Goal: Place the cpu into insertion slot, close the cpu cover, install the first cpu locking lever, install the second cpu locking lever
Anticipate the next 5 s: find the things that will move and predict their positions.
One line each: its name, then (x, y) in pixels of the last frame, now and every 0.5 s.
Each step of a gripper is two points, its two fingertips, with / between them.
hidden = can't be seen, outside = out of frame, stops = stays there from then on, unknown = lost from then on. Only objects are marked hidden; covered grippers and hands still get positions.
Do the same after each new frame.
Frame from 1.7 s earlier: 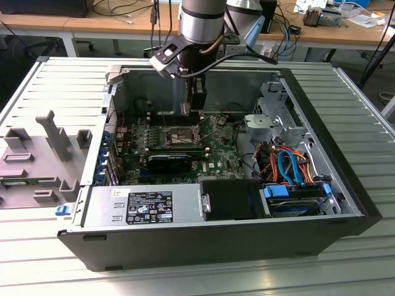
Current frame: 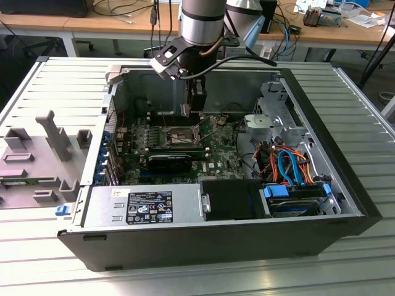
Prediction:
gripper: (193, 119)/(191, 106) (193, 119)/(191, 107) (193, 119)/(191, 107) (193, 120)/(191, 108) (193, 121)/(191, 108) (193, 121)/(191, 109) (193, 122)/(191, 110) (192, 122)/(190, 110) (191, 124)/(189, 111) stops

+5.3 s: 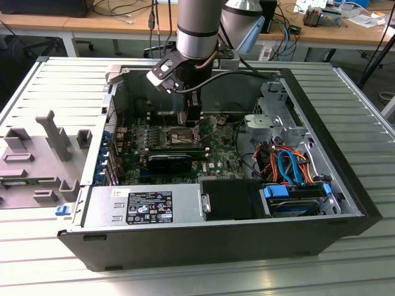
silver CPU chip: (185, 118) (185, 119) (185, 120) (185, 121) (185, 123) (184, 124) (184, 125) (184, 126) (183, 127) stops
gripper: (190, 126)/(188, 114) (189, 127)/(188, 115) (189, 129)/(188, 116) (189, 130)/(188, 117) (189, 130)/(187, 118) (188, 131)/(186, 119) (187, 133)/(186, 121) (186, 134)/(185, 121) (186, 135)/(184, 123) (185, 137)/(184, 125) (184, 139)/(183, 126)

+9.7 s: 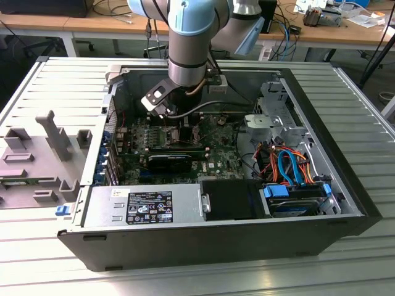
gripper: (183, 144)/(182, 131) (183, 144)/(182, 130) (183, 143)/(182, 128) (183, 142)/(181, 128) (183, 142)/(181, 127) (183, 138)/(182, 123) (183, 137)/(182, 125) (183, 135)/(182, 130) (183, 134)/(183, 134) (184, 132)/(184, 131) (184, 121)/(184, 121)

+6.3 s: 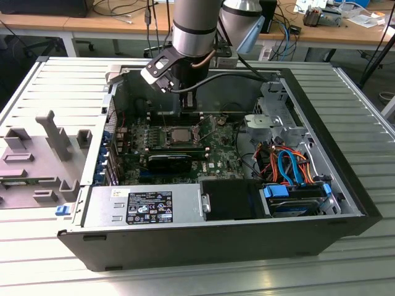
gripper: (184, 118)/(184, 118) (184, 118)/(184, 118) (186, 118)/(186, 118) (192, 118)/(192, 118) (198, 118)/(198, 118) (204, 118)/(204, 118) (207, 118)/(207, 118) (211, 118)/(211, 118) (214, 119)/(214, 119) (220, 120)/(220, 120) (223, 121)/(223, 121)

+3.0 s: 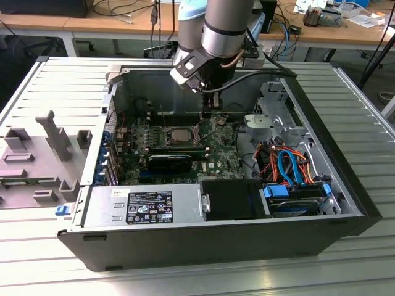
metal CPU socket cover: (196, 132) (196, 132) (196, 132) (196, 132) (196, 132) (195, 132) (195, 132) (195, 131) (194, 131) (191, 132) (188, 133)
thin metal locking lever: (207, 134) (207, 134) (207, 134) (207, 134) (207, 134) (206, 134) (205, 133) (204, 132) (203, 131) (201, 131) (199, 130)
gripper: (207, 118)/(207, 118) (211, 118)/(211, 118) (214, 119)/(214, 119) (220, 120)/(220, 120) (223, 121)/(223, 121) (222, 124)/(222, 124) (220, 125)/(220, 125) (215, 125)/(215, 125) (212, 125)/(211, 125) (207, 125)/(207, 125) (202, 125)/(202, 125)

